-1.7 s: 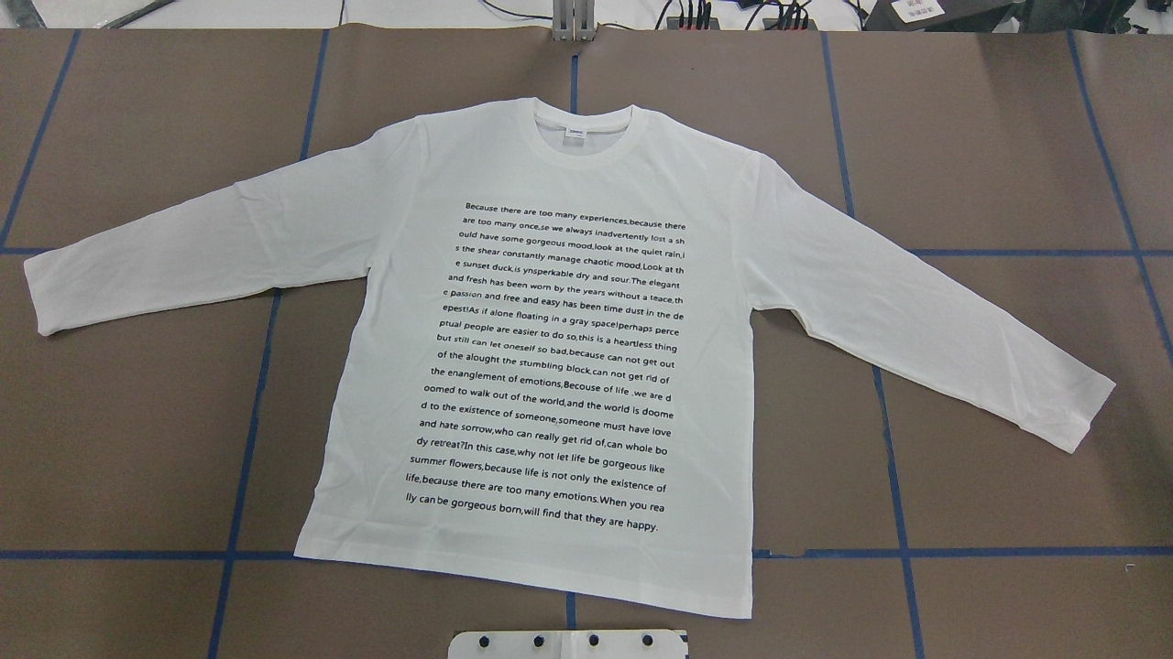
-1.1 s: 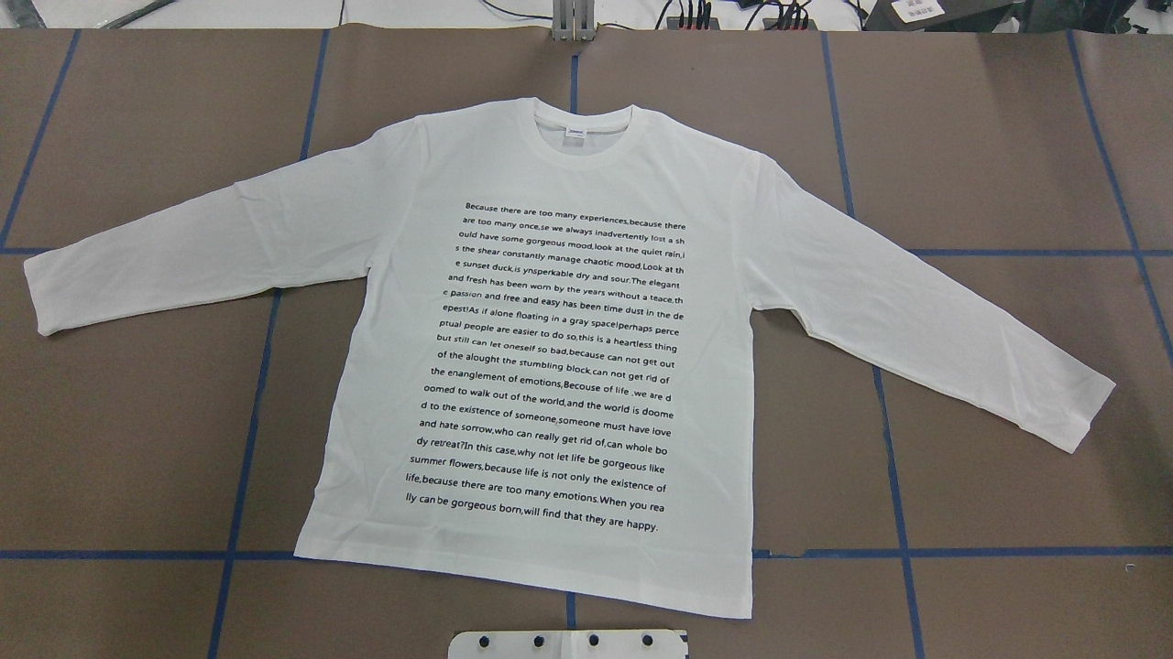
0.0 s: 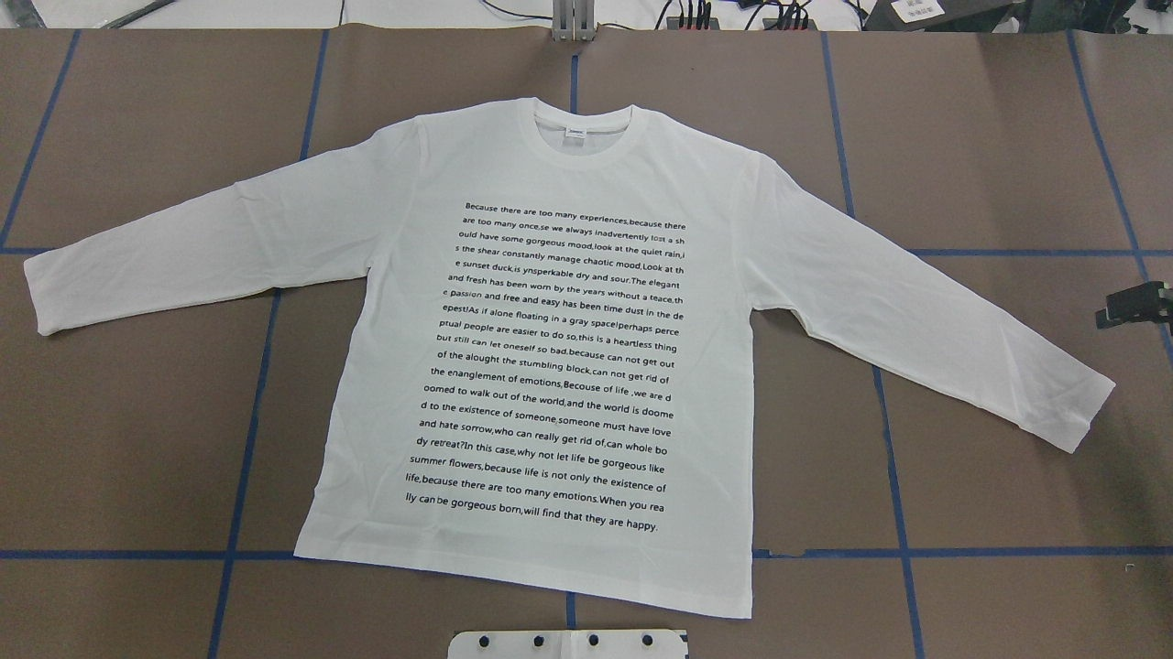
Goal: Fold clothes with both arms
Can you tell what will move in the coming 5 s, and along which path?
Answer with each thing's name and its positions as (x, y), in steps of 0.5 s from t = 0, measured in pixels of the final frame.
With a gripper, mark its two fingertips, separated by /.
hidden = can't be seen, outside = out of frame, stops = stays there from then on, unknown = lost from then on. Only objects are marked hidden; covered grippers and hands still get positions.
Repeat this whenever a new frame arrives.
white long-sleeved shirt with black text: (561, 339) (561, 339) (561, 339) (561, 339) (561, 339) (559, 339) (548, 338) (537, 337) (527, 338) (519, 340) (511, 342)
robot's right gripper: (1101, 321)/(1170, 327) (1058, 374)/(1119, 385) (1057, 404)/(1111, 413) (1061, 420)/(1109, 426) (1068, 423)/(1087, 427) (1054, 407)/(1055, 408) (930, 293)/(930, 293) (751, 199)/(751, 199) (570, 155)/(570, 155) (450, 209)/(451, 209) (410, 253)/(411, 253)

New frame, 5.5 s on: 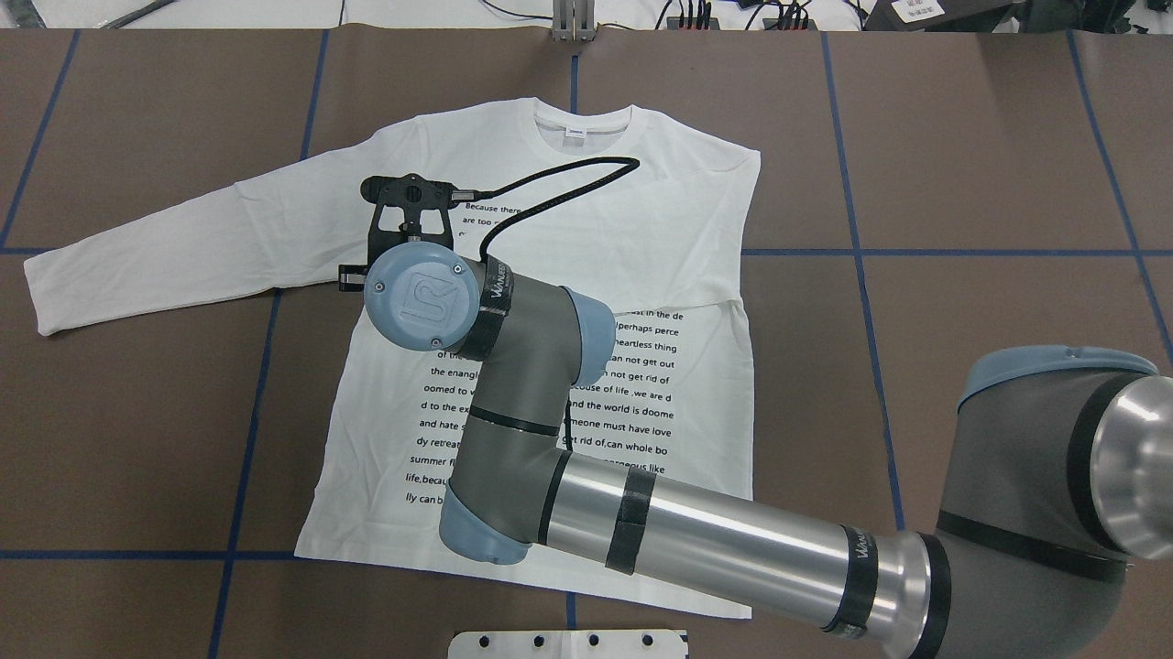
robot's right gripper: (395, 276)/(403, 277) (382, 279)/(439, 280) (434, 266)/(503, 270) (426, 270)/(492, 280) (395, 271)/(461, 281) (349, 272)/(416, 282) (289, 263)/(362, 277) (298, 202)/(374, 225) (442, 163)/(513, 178) (648, 115)/(720, 118) (871, 109)/(941, 104)

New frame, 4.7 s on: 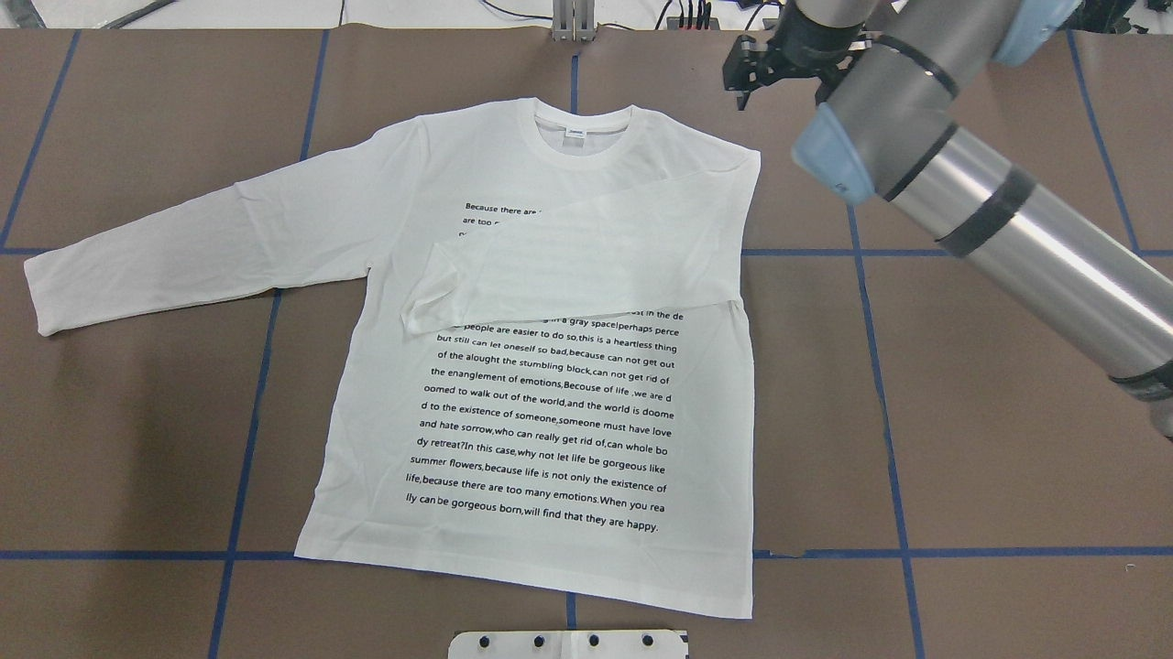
robot's left gripper: outside outside/(14, 296) outside/(40, 317) (11, 315)/(55, 327) (24, 317)/(66, 330) (29, 318)/(65, 329) (29, 319)/(65, 330) (36, 322)/(63, 331) (47, 325)/(56, 328) (58, 320)/(59, 320) (120, 287)/(121, 287)
robot's right gripper: (744, 106)/(816, 104) (913, 118)/(981, 111) (931, 126)/(999, 119) stops

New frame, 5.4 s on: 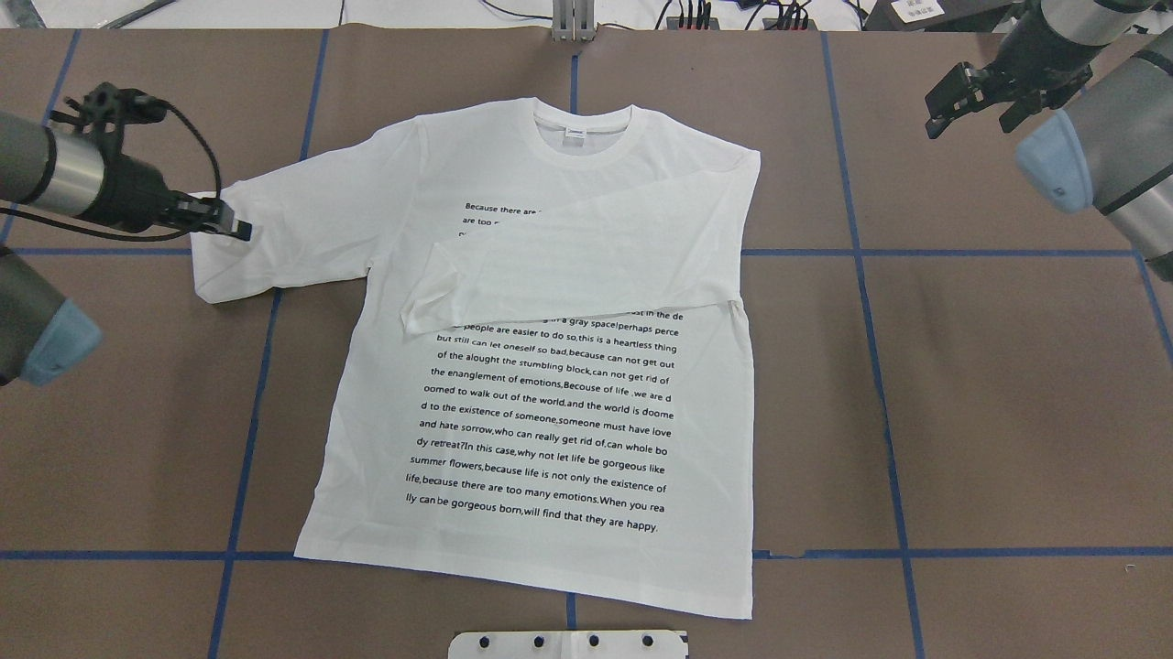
white long-sleeved shirt with black text: (535, 348) (545, 351) (558, 359) stops
robot's left gripper: (253, 233)/(254, 233) (479, 208)/(480, 208) (626, 215)/(628, 215) (691, 270)/(692, 270) (705, 306)/(714, 308) (664, 322)/(713, 338) (575, 318)/(639, 345) (434, 322)/(494, 354) (305, 372)/(366, 403) (272, 445)/(337, 470) (286, 501)/(352, 520)
robot's right gripper: (931, 133)/(999, 127) (930, 132)/(998, 126) (930, 132)/(998, 125) (930, 132)/(999, 126) (931, 133)/(1000, 127) (928, 131)/(997, 125) (885, 161)/(956, 162) (827, 268)/(903, 277) (781, 405)/(861, 421) (750, 505)/(831, 523) (749, 515)/(830, 534)

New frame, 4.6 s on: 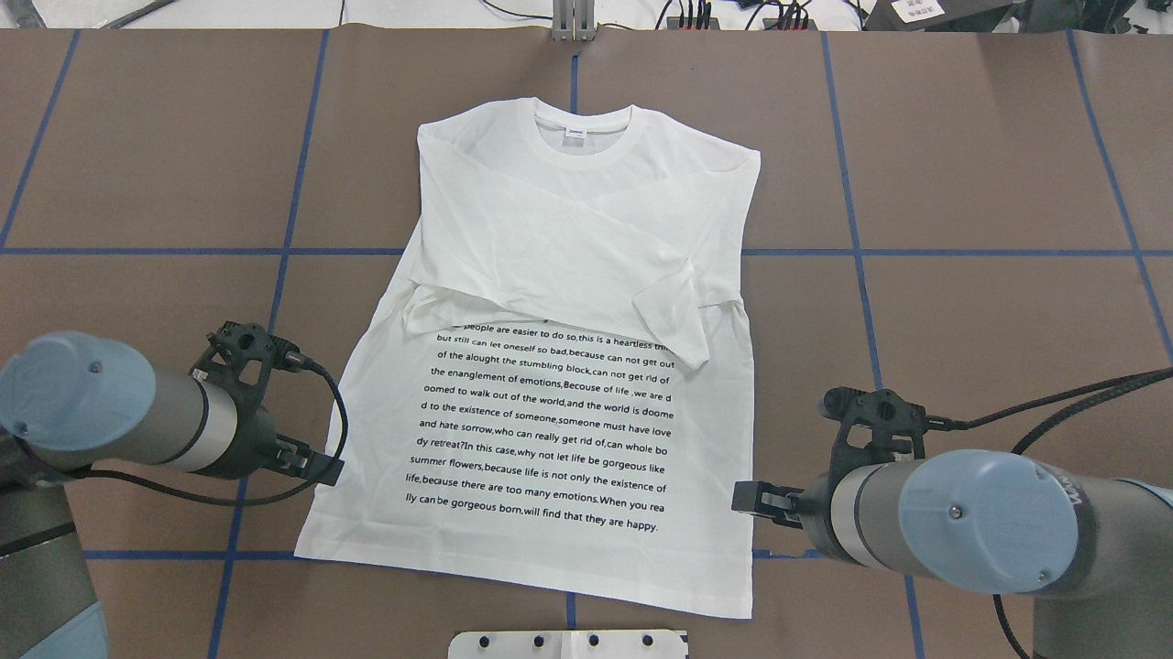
robot's left gripper: (274, 454)/(338, 478) (286, 505)/(353, 523) (290, 530)/(354, 547) (305, 540)/(344, 551) (323, 547)/(329, 548) (329, 547)/(332, 548) stops
robot's right gripper: (750, 508)/(830, 527) (749, 515)/(830, 534) (749, 516)/(829, 535) (748, 517)/(829, 536) (747, 517)/(828, 536) (743, 530)/(823, 551) (739, 561)/(810, 587) (720, 579)/(787, 604) (712, 587)/(778, 610) (712, 592)/(776, 614) (698, 593)/(754, 612)

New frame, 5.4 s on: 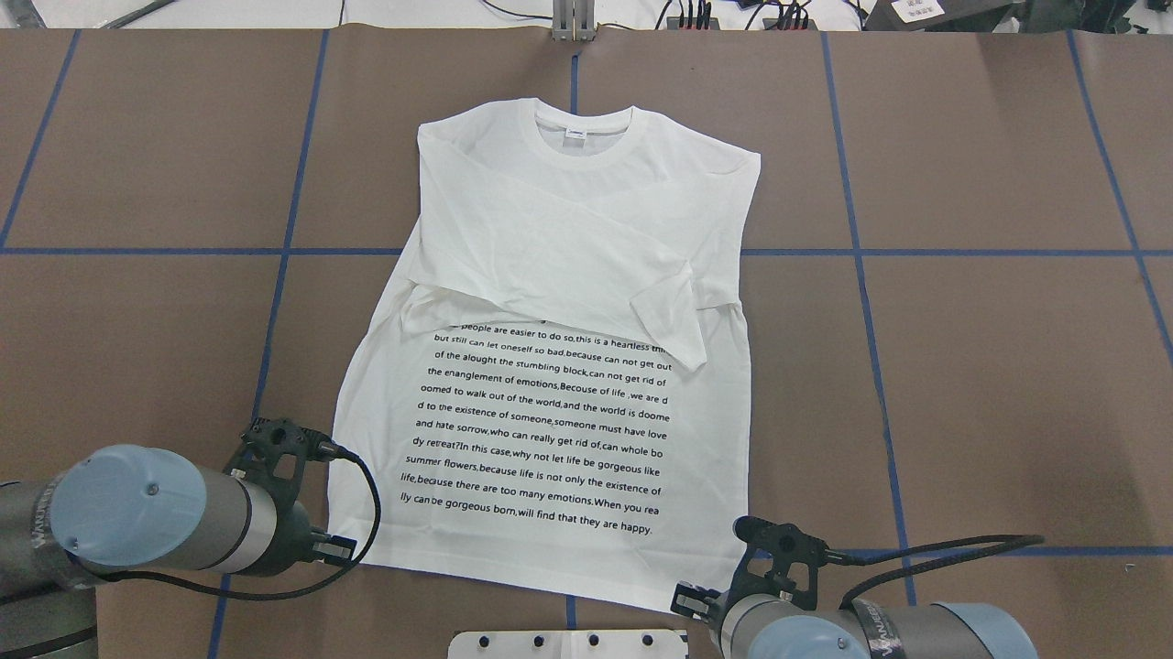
white long-sleeved shirt with black text: (559, 364) (559, 364) (559, 364) (559, 364) (561, 365) (563, 367) (562, 403) (560, 428) (555, 335) (555, 317) (555, 311)
robot's left gripper: (335, 546)/(337, 547) (336, 546)/(339, 547) (337, 546)/(339, 547) (336, 546)/(339, 547) (337, 547)/(340, 547) (337, 567)/(340, 568) (312, 619)/(315, 620) (312, 581)/(315, 582) (329, 389)/(332, 390) (339, 298)/(342, 298) (367, 261)/(370, 261)
robot's right gripper: (697, 595)/(748, 613) (706, 601)/(738, 613) (703, 599)/(745, 614) (705, 599)/(743, 613) (718, 594)/(722, 595) (757, 558)/(761, 560) (807, 594)/(812, 595) (823, 580)/(827, 582) (802, 423)/(806, 424) (775, 274)/(779, 276) (750, 207)/(753, 208)

